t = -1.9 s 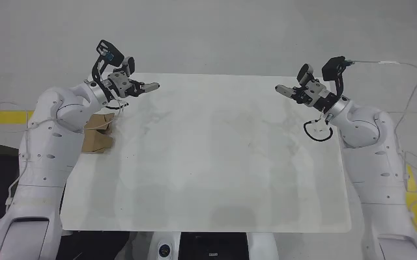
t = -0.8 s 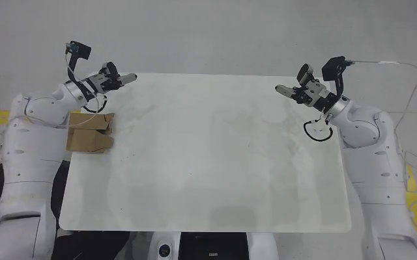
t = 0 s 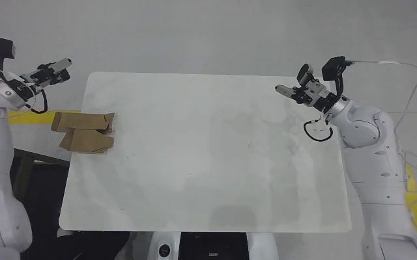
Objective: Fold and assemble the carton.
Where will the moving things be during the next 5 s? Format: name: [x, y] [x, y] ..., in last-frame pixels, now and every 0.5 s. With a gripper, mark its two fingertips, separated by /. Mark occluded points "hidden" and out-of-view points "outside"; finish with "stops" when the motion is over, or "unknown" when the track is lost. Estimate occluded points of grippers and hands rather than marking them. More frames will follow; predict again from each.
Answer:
brown cardboard carton: [87, 132] [87, 132] [87, 132] [87, 132] [95, 114] [103, 96] [111, 78] [151, 69] [185, 77] [201, 105] [209, 127]
robot's left gripper: [64, 70]/[68, 60] [47, 92]/[60, 81] [37, 115]/[62, 104] [43, 127]/[66, 114] [62, 122]/[65, 120] [55, 97]/[55, 96] [73, 62]/[73, 62] [113, 38]/[113, 38] [158, 49]/[158, 49] [179, 78]/[179, 78] [192, 96]/[192, 96]
robot's right gripper: [276, 89]/[297, 68] [276, 89]/[297, 68] [276, 89]/[297, 68] [276, 89]/[297, 68] [276, 89]/[297, 68] [276, 89]/[297, 68] [276, 89]/[297, 68] [276, 89]/[297, 68] [276, 89]/[297, 68] [263, 103]/[275, 85] [242, 120]/[244, 101]

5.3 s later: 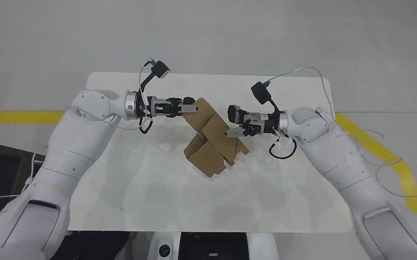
brown cardboard carton: [212, 139] [214, 145] [215, 150] [217, 150] [222, 120] [218, 103] [211, 91] [207, 89] [207, 101] [208, 113] [209, 120]
robot's left gripper: [198, 108]/[198, 108] [202, 118]/[202, 118] [202, 119]/[202, 119] [200, 114]/[200, 116] [179, 85]/[171, 92] [185, 97]/[178, 110] [191, 104]/[185, 118] [194, 108]/[194, 108] [190, 107]/[190, 107] [187, 123]/[187, 123] [190, 143]/[190, 143]
robot's right gripper: [227, 135]/[225, 113] [217, 145]/[213, 125] [213, 143]/[211, 137] [212, 138]/[212, 138] [225, 105]/[225, 105] [228, 76]/[228, 76] [219, 71]/[219, 71] [216, 69]/[216, 69] [229, 77]/[227, 69] [237, 103]/[233, 90] [232, 118]/[227, 110]

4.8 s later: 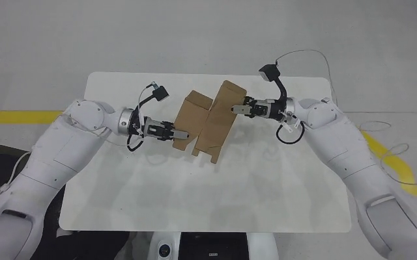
brown cardboard carton: [208, 120] [210, 120] [212, 119] [213, 116] [212, 103] [211, 96] [211, 96] [210, 96] stops
robot's left gripper: [189, 136]/[189, 136] [190, 145]/[190, 145] [187, 144]/[187, 144] [175, 119]/[172, 118] [175, 100]/[164, 92] [179, 103]/[168, 96] [179, 105]/[165, 97] [178, 105]/[164, 98] [180, 100]/[171, 94] [182, 99]/[179, 96] [179, 98]/[177, 94]
robot's right gripper: [234, 110]/[229, 101] [232, 122]/[227, 117] [226, 123]/[226, 123] [234, 110]/[234, 109] [232, 98]/[232, 98] [228, 95]/[228, 95] [228, 95]/[228, 95] [226, 96]/[226, 96] stops

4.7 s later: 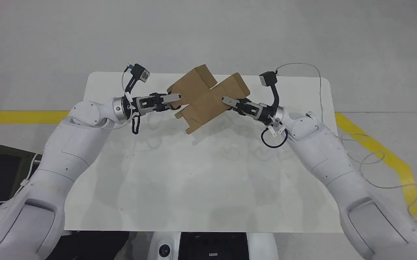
brown cardboard carton: [207, 98] [207, 97] [207, 96] [202, 96] [200, 105] [201, 114] [204, 118] [207, 122] [208, 125] [210, 128] [211, 130]
robot's left gripper: [181, 99]/[179, 96] [178, 97]/[175, 93] [180, 97]/[180, 97] [178, 95]/[178, 95] [182, 104]/[182, 104] [186, 116]/[186, 116] [188, 120]/[188, 120] [189, 121]/[189, 121] [190, 127]/[190, 127] [192, 130]/[192, 130] [193, 132]/[193, 132]
robot's right gripper: [222, 98]/[222, 98] [224, 97]/[224, 97] [224, 97]/[224, 97] [226, 98]/[226, 96] [241, 107]/[238, 95] [227, 124]/[221, 106] [228, 124]/[221, 106] [225, 129]/[219, 110] [227, 131]/[221, 110] [226, 134]/[220, 116] [224, 132]/[219, 119]

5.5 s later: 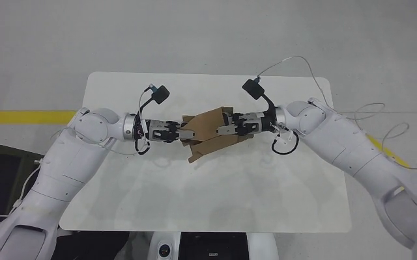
brown cardboard carton: [213, 132] [213, 130] [213, 129] [214, 128] [214, 125] [213, 122] [213, 120] [207, 122] [205, 122] [206, 128] [205, 135]
robot's left gripper: [194, 133]/[194, 134] [196, 135]/[196, 135] [196, 136]/[196, 136] [194, 131]/[195, 140] [190, 127]/[188, 140] [190, 125]/[184, 138] [194, 127]/[186, 142] [197, 128]/[191, 144] [195, 127]/[191, 144] [185, 118]/[181, 131] [185, 115]/[182, 129]
robot's right gripper: [218, 132]/[215, 123] [215, 132]/[213, 124] [213, 129]/[213, 127] [213, 126]/[213, 126] [215, 121]/[215, 121] [213, 120]/[212, 119] [209, 118]/[209, 118] [201, 121]/[201, 121] [197, 124]/[197, 123] [208, 118]/[208, 118] [201, 135]/[201, 134]

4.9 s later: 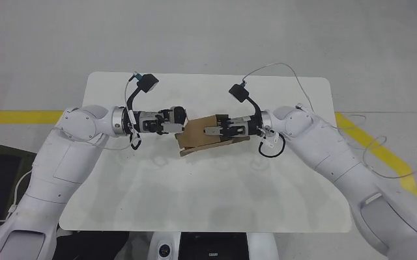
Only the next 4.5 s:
brown cardboard carton: [207, 134] [198, 141] [201, 137] [204, 127] [207, 116] [210, 106] [209, 102] [204, 105] [200, 105] [199, 102]
robot's left gripper: [184, 115]/[181, 128] [186, 117]/[183, 132] [187, 118]/[184, 133] [183, 113]/[182, 128] [187, 121]/[186, 135] [189, 125]/[187, 141] [193, 133]/[192, 152] [195, 132]/[193, 151] [194, 131]/[193, 149] [193, 129]/[192, 147]
robot's right gripper: [204, 131]/[204, 131] [195, 141]/[195, 141] [196, 137]/[196, 137] [207, 120]/[207, 120] [202, 114]/[202, 114] [208, 103]/[208, 102] [208, 100]/[208, 100] [202, 105]/[202, 105] [198, 110]/[198, 110] [197, 112]/[197, 111]

